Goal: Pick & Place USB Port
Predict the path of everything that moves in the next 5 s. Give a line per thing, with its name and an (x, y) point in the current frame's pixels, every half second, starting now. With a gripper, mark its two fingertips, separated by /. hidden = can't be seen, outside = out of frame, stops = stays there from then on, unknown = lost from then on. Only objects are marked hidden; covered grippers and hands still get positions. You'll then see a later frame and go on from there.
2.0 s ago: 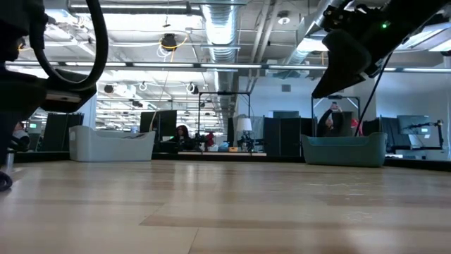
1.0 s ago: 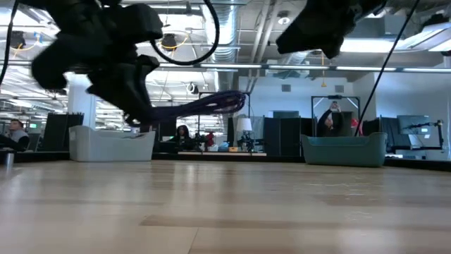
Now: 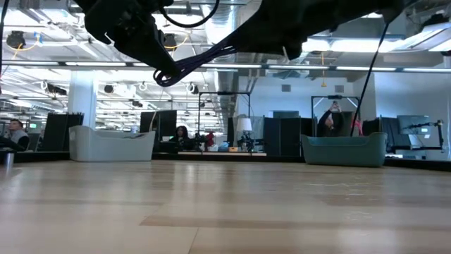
purple coiled cable: (203, 60) (203, 60) (227, 65) (250, 70) (291, 80) (326, 86) (345, 113) (354, 134) (355, 143) (353, 145) (352, 146)
robot's left gripper: (179, 73)/(178, 73) (180, 73)/(179, 72) (181, 73)/(180, 73) (177, 78)/(175, 77) (176, 79)/(173, 79) (176, 79)/(173, 79) (176, 79)/(173, 79) (176, 79)/(174, 79) (176, 79)/(174, 79) (176, 79)/(173, 79) (140, 81)/(129, 76)
robot's right gripper: (230, 40)/(236, 48) (232, 43)/(233, 44) (241, 37)/(241, 37) (266, 42)/(266, 42) (308, 60)/(308, 60) (343, 66)/(344, 66) (355, 92)/(356, 91) (365, 121)/(366, 121) (353, 120)/(365, 117) (319, 84)/(333, 85) (311, 66)/(314, 76)

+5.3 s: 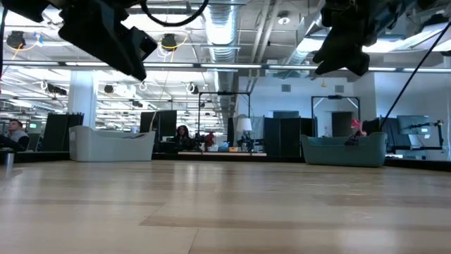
robot's left gripper: (141, 77)/(129, 71) (85, 105)/(82, 102) outside outside outside outside outside outside outside outside outside
robot's right gripper: (314, 62)/(316, 72) (315, 62)/(316, 71) (313, 67)/(315, 75) (316, 143)/(319, 142) (301, 149)/(304, 149) (292, 136)/(294, 136) stops

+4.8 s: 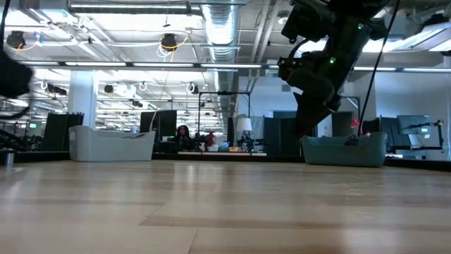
white coiled cable: hidden (116, 101) (125, 87) (133, 74) (113, 103) (111, 122) (115, 136) (120, 141) stops
robot's left gripper: outside (111, 87)/(111, 87) (172, 46)/(172, 46) (156, 47)/(156, 47) (136, 83)/(136, 83) (130, 111)/(130, 111) (128, 125)/(128, 125) (145, 112)/(149, 112) (162, 56)/(163, 53) (158, 19)/(157, 14) (153, 4)/outside
robot's right gripper: (293, 137)/(295, 137) (293, 137)/(295, 137) (293, 137)/(295, 137) (293, 137)/(295, 137) (293, 137)/(295, 137) (293, 137)/(295, 137) (292, 137)/(295, 136) (293, 137)/(294, 136) (274, 116)/(276, 116) (264, 42)/(267, 42) outside

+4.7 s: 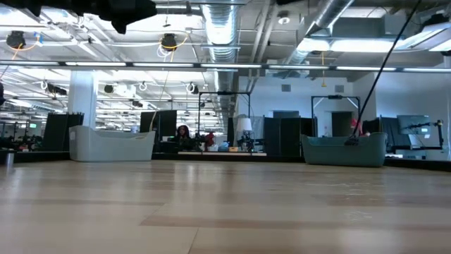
robot's left gripper: (157, 13)/(155, 7) outside outside outside outside outside outside outside outside outside outside
robot's right gripper: (276, 6)/(277, 7) outside outside outside outside outside outside outside outside outside outside

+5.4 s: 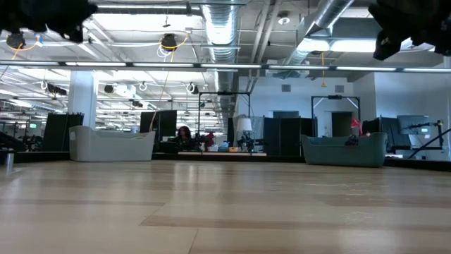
robot's left gripper: (96, 4)/outside (114, 39)/(108, 34) (122, 48)/(118, 43) (125, 53)/(122, 49) (125, 54)/(122, 50) (124, 68)/(120, 65) (122, 86)/(118, 84) (115, 81)/(108, 79) (113, 86)/(105, 84) (111, 102)/(103, 101) (118, 48)/(111, 43)
robot's right gripper: (377, 0)/(370, 6) (370, 13)/(364, 19) (367, 19)/(361, 24) (363, 34)/(358, 39) (362, 54)/(357, 57) (361, 58)/(356, 62) (361, 59)/(356, 62) (359, 70)/(354, 73) (357, 81)/(352, 84) stops

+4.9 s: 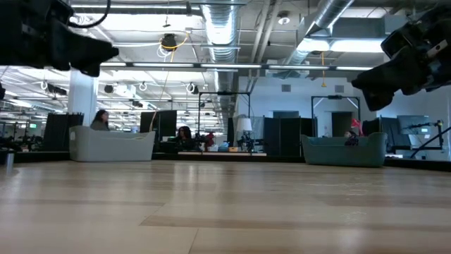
robot's left gripper: (118, 54)/(111, 50) (118, 47)/(111, 42) (118, 46)/(111, 42) (118, 46)/(111, 42) (118, 46)/(111, 42) (118, 46)/(111, 41) (119, 49)/(112, 45) (114, 75)/(107, 72) (112, 73)/(104, 70) (110, 70)/(102, 67) (110, 70)/(102, 67)

